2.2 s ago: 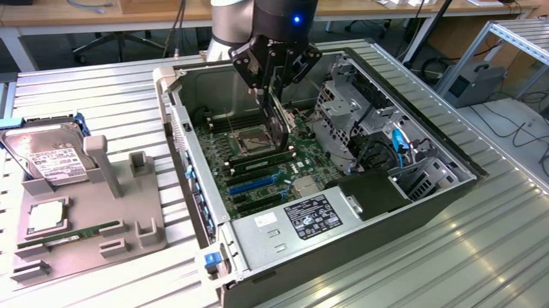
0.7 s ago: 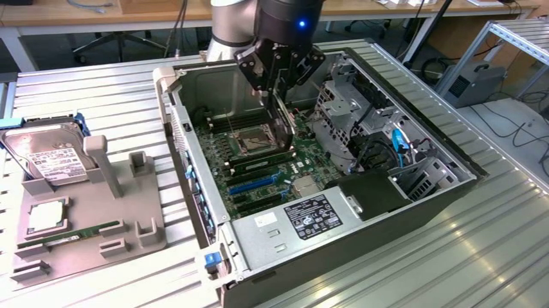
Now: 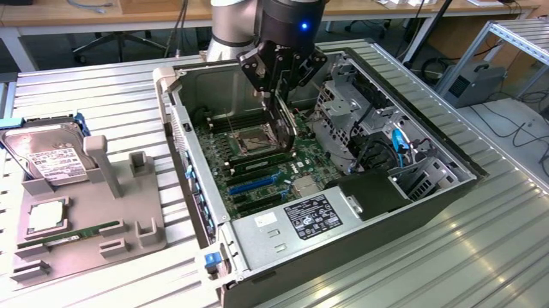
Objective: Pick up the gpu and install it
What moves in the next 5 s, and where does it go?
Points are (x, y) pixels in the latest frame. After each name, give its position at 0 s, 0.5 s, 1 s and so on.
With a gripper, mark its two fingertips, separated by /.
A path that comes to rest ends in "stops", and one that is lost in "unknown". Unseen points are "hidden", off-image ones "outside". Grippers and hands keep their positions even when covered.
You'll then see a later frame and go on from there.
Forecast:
gripper: (280, 104)/(270, 106) (281, 105)/(271, 106) (282, 106)/(273, 107) (283, 106)/(274, 108) (285, 107)/(276, 108) (288, 107)/(278, 109) stops

